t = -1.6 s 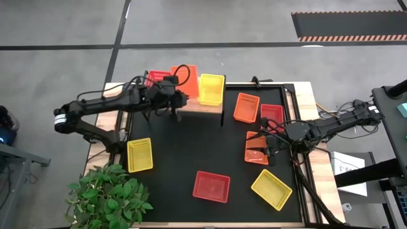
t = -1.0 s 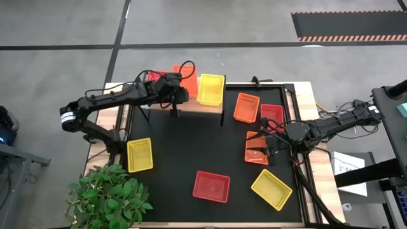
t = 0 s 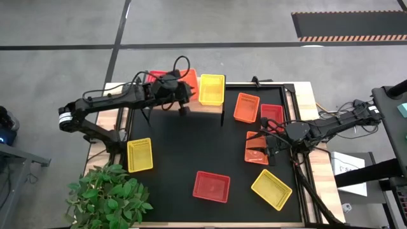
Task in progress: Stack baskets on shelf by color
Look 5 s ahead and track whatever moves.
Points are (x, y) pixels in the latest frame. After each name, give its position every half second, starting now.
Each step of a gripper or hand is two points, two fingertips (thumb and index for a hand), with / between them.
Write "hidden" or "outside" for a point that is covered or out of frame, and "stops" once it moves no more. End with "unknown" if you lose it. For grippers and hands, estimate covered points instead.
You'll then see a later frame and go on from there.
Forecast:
left gripper: (189, 87)/(194, 95) (188, 86)/(193, 94) (187, 85)/(192, 93) (189, 85)/(194, 91) (190, 85)/(195, 91) (190, 85)/(195, 91) (190, 86)/(195, 92) (186, 87)/(191, 94) (186, 87)/(191, 94) (198, 114)/(199, 119) (199, 142)/(199, 145)

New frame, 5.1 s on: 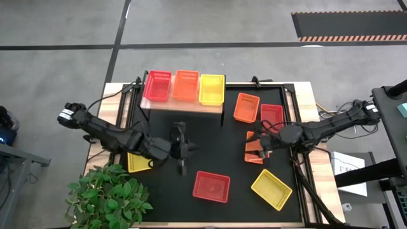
orange plastic basket: (246, 107) (246, 107) (246, 107) (246, 108) (248, 106) (251, 93) (244, 95) (230, 87) (213, 76) (197, 77) (188, 81)
left gripper: (199, 147)/(199, 149) (192, 145)/(192, 147) (186, 142)/(186, 144) (180, 137)/(180, 139) (178, 135)/(178, 137) (173, 131)/(173, 133) (172, 130)/(172, 132) (170, 123)/(170, 125) (165, 116)/(166, 118) (160, 113)/(161, 115) (160, 114)/(160, 116)
right gripper: (245, 142)/(245, 152) (247, 128)/(246, 138) (249, 114)/(247, 124) (251, 110)/(248, 118) (254, 110)/(253, 113) (258, 97)/(257, 100) (253, 100)/(252, 103) (238, 94)/(238, 97) (222, 87)/(221, 90) (207, 88)/(206, 90) (196, 89)/(196, 91)

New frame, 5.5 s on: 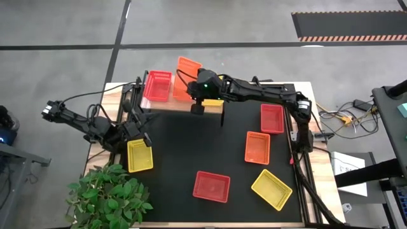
orange plastic basket: (188, 76) (187, 81) (187, 83) (188, 82) (186, 85) stops
left gripper: (158, 114)/(158, 116) (158, 114)/(158, 116) (158, 114)/(158, 116) (158, 114)/(158, 116) (158, 114)/(158, 116) (159, 114)/(160, 116) (162, 115)/(163, 117) (168, 117)/(169, 119) (173, 118)/(174, 120) (173, 116)/(174, 118) (169, 114)/(170, 116)
right gripper: (196, 83)/(195, 86) (195, 85)/(194, 88) (195, 85)/(194, 88) (194, 83)/(193, 91) (194, 83)/(193, 92) (203, 102)/(201, 112) (216, 118)/(213, 129) (233, 131)/(229, 141) (251, 148)/(250, 158) (266, 170)/(270, 179) (272, 181)/(278, 189)

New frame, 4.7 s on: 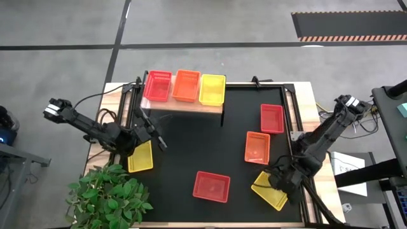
yellow plastic basket: (272, 190) (272, 190) (272, 187) (260, 190) (238, 156) (217, 100) (212, 84) (211, 82) (212, 84) (212, 88) (212, 88)
right gripper: (270, 179)/(277, 188) (273, 183)/(279, 190) (277, 185)/(281, 189) (269, 188)/(270, 191) (248, 161)/(249, 164) (224, 109)/(225, 111) (219, 91)/(219, 94) (218, 87)/(218, 90) (218, 88)/(218, 91) (219, 87)/(217, 94) (223, 91)/(220, 100)

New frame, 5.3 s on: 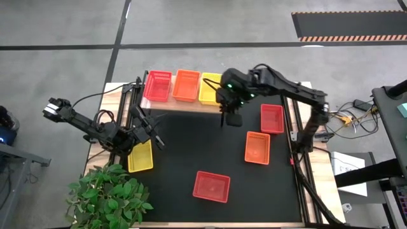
left gripper: (167, 114)/(168, 116) (170, 116)/(171, 118) (174, 118)/(175, 120) (178, 120)/(179, 122) (178, 120)/(179, 122) (167, 116)/(169, 118) (176, 122)/(177, 124) (191, 132)/(191, 134) (191, 131)/(191, 133) (191, 130)/(191, 132) (187, 126)/(187, 127)
right gripper: (226, 94)/(223, 103) (230, 93)/(227, 102) (233, 93)/(230, 102) (237, 93)/(234, 101) (240, 124)/(237, 133) (240, 130)/(236, 139) (242, 132)/(238, 141) (245, 134)/(240, 142) (251, 144)/(248, 153) (256, 149)/(256, 159) (258, 152)/(258, 156)

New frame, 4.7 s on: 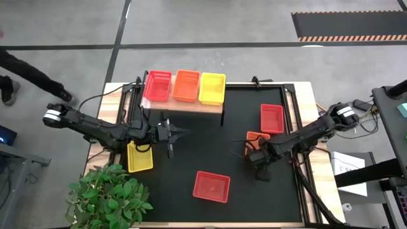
orange plastic basket: (258, 148) (256, 148) (245, 137) (223, 103) (200, 84) (191, 78) (190, 75) (190, 76) (188, 82) stops
left gripper: (191, 130)/(191, 132) (185, 123)/(185, 125) (174, 114)/(175, 116) (172, 114)/(173, 116) (169, 112)/(170, 114) (166, 109)/(167, 111) (165, 109)/(166, 111) (165, 109)/(166, 111) (165, 109)/(166, 111) (166, 109)/(166, 111) (171, 114)/(172, 116)
right gripper: (257, 151)/(257, 158) (258, 153)/(259, 155) (251, 144)/(251, 146) (228, 115)/(228, 117) (207, 95)/(206, 98) (198, 87)/(197, 90) (196, 84)/(196, 87) (196, 84)/(196, 87) (196, 85)/(194, 91) (203, 94)/(200, 103) (214, 111)/(213, 122)
human hand: outside (44, 41)/(50, 45) (48, 68)/(55, 71) outside outside outside outside outside outside outside outside

